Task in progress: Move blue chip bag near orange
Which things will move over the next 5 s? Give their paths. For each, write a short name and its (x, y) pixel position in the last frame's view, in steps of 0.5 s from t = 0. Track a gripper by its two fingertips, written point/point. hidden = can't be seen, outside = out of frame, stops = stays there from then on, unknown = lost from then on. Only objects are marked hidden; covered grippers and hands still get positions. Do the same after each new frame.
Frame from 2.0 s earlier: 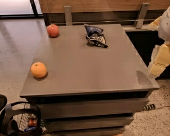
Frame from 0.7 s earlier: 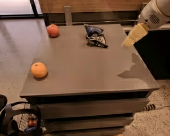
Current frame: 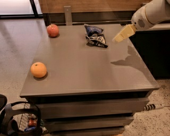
robot gripper: (114, 42)/(113, 40) (112, 41)/(111, 39) (111, 41)/(110, 38) (107, 40)/(106, 37) (102, 41)/(101, 37) (97, 42)/(97, 37) (92, 43)/(92, 37) (90, 44)/(91, 37) (90, 43)/(90, 39) (90, 42)/(90, 39) (91, 40)/(91, 39)

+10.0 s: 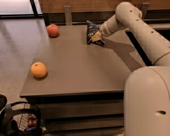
blue chip bag: (94, 34) (94, 34) (93, 34) (91, 36) (91, 36) stops
robot gripper: (91, 40)/(91, 39) (91, 41)/(91, 39) (90, 41)/(90, 39) (87, 45)/(89, 39) (88, 44)/(88, 41) stops

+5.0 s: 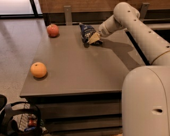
blue chip bag: (90, 35) (90, 35) (94, 29) (98, 21) (101, 18) (103, 20) (102, 27) (94, 39) (85, 50) (82, 52) (80, 59)
robot gripper: (88, 43)/(88, 41) (88, 43)/(88, 41) (92, 37)/(92, 35) (96, 29)/(96, 27) (99, 27)/(99, 25) (102, 29)/(101, 27) (101, 37)/(101, 35) (94, 50)/(93, 47) (85, 61)/(84, 58) (82, 64)/(81, 61) (80, 67)/(80, 63)

